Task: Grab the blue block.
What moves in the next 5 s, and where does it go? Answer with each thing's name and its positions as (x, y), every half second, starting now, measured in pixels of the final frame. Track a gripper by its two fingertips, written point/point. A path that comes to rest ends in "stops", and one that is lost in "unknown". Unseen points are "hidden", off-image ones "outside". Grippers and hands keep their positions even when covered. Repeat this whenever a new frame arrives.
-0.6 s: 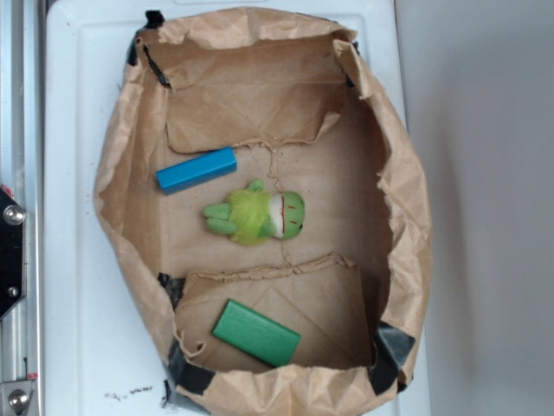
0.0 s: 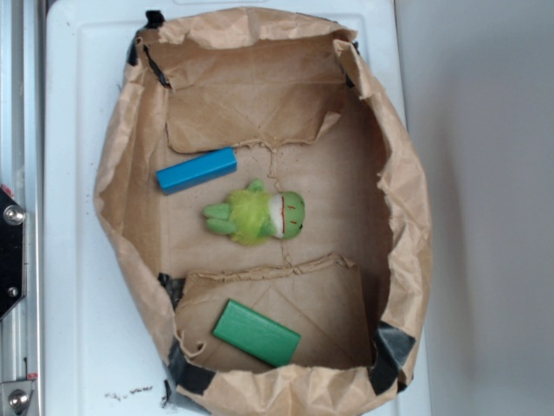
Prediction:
black robot gripper: outside outside outside (242, 160)/(249, 227) (222, 143)/(239, 199) (227, 129)/(242, 180) (228, 141)/(239, 189) (226, 133)/(237, 182) (210, 133)/(220, 182) (180, 144)/(190, 191) (177, 147)/(189, 194)

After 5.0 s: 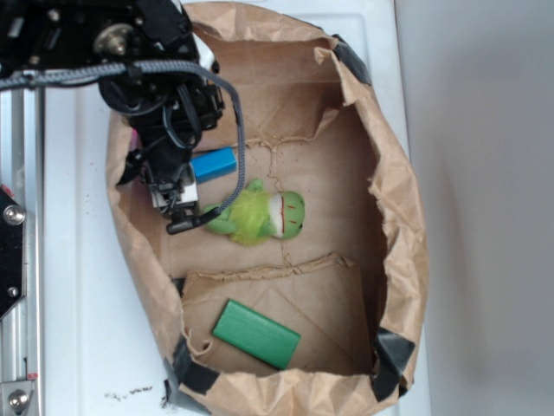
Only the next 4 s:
blue block: (197, 170) (196, 170) (195, 171) (195, 171) (190, 167) (220, 160) (250, 154) (255, 163) (244, 184)
black robot gripper: (177, 147)/(189, 194) (177, 152)/(189, 195) (176, 156)/(188, 193) (175, 161)/(186, 188) (172, 158)/(183, 184) (201, 149)/(209, 178) (229, 140)/(236, 172) (236, 149)/(240, 181) (228, 170)/(229, 200)

